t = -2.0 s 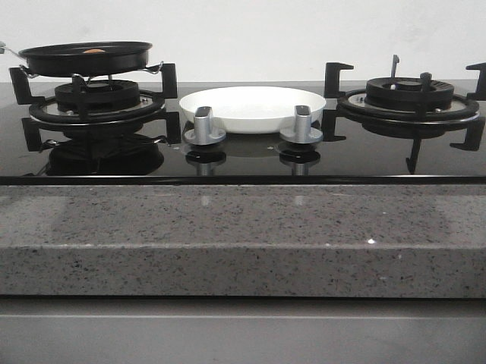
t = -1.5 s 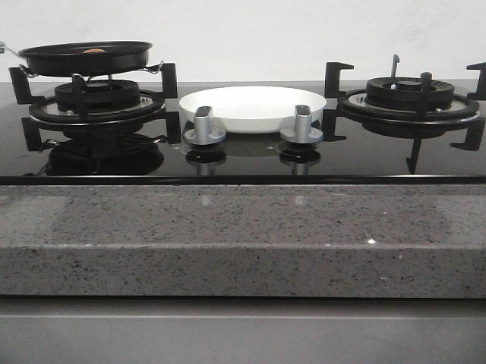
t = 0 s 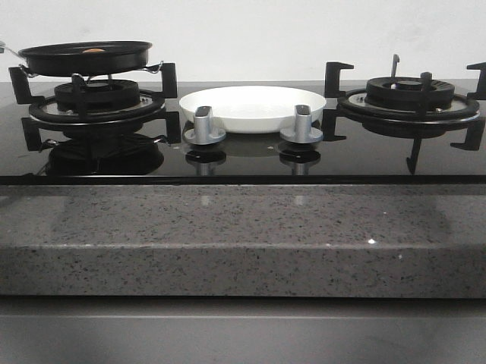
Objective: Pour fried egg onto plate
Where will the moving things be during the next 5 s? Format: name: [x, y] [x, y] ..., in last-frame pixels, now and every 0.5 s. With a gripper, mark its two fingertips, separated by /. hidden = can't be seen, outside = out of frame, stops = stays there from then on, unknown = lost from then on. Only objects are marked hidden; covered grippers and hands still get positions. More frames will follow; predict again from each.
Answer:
white plate: [252, 109] [252, 109] [252, 109] [252, 109] [252, 109] [252, 109] [252, 109] [252, 109] [252, 109] [254, 106] [262, 39]
robot's right gripper: outside outside outside outside/[441, 8] [347, 42]/[378, 48] [321, 88]/[342, 92] [323, 100]/[335, 102] [323, 100]/[334, 102] [322, 103]/[332, 105] [324, 102]/[326, 102] [342, 24]/[344, 25]

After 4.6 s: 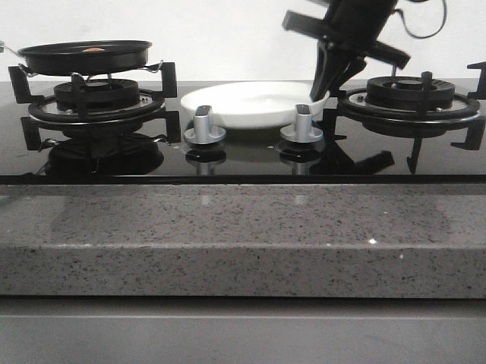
white plate: [254, 105] [258, 29] [249, 32] [253, 111] [250, 108] stops
robot's right gripper: [328, 96]/[329, 96] [344, 5]/[346, 6] outside [354, 95]/[357, 96] [350, 96]/[352, 97] stops

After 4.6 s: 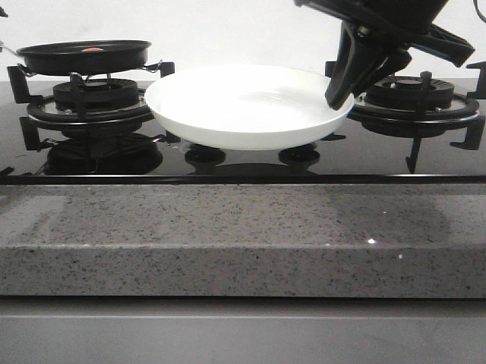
black frying pan: [84, 58] [85, 57] [87, 55] [90, 38] [110, 14] [160, 6] [210, 4] [220, 0] [189, 1] [104, 12] [90, 37]
fried egg: [92, 56] hidden hidden [92, 37] [111, 14] [160, 13] [204, 15] [220, 26] [228, 99] stops
robot's left gripper: outside outside outside outside outside outside outside outside outside outside [4, 5]/outside

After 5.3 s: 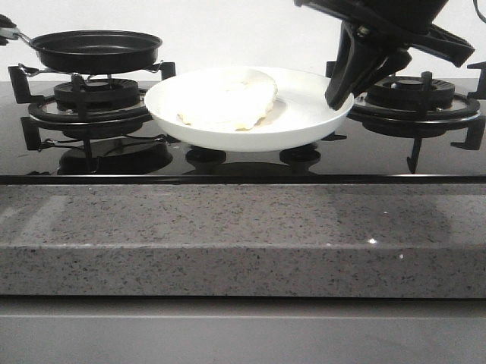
white plate: [249, 109] [249, 109] [249, 109] [249, 109] [249, 109] [249, 109] [247, 94] [240, 25] [254, 71] [255, 100] [253, 110]
fried egg: [228, 99] [228, 99] [228, 99] [228, 99] [228, 99] [228, 99] [227, 86] [219, 20] [238, 67] [239, 95] [239, 104]
robot's left gripper: [9, 15]/[9, 4] outside outside outside outside outside outside stops
robot's right gripper: [349, 96]/[351, 97] [349, 96]/[351, 97] [349, 96]/[351, 97] [349, 96]/[351, 97] [349, 96]/[351, 96] [349, 96]/[351, 96] [349, 94]/[351, 95] outside/[331, 1] [331, 67]/[333, 67] [330, 89]/[333, 89] [325, 66]/[338, 70]

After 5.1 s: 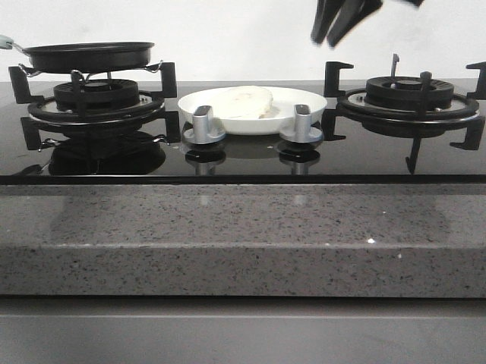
robot's right gripper: [329, 37]/[343, 41] outside outside outside outside outside outside outside outside outside outside

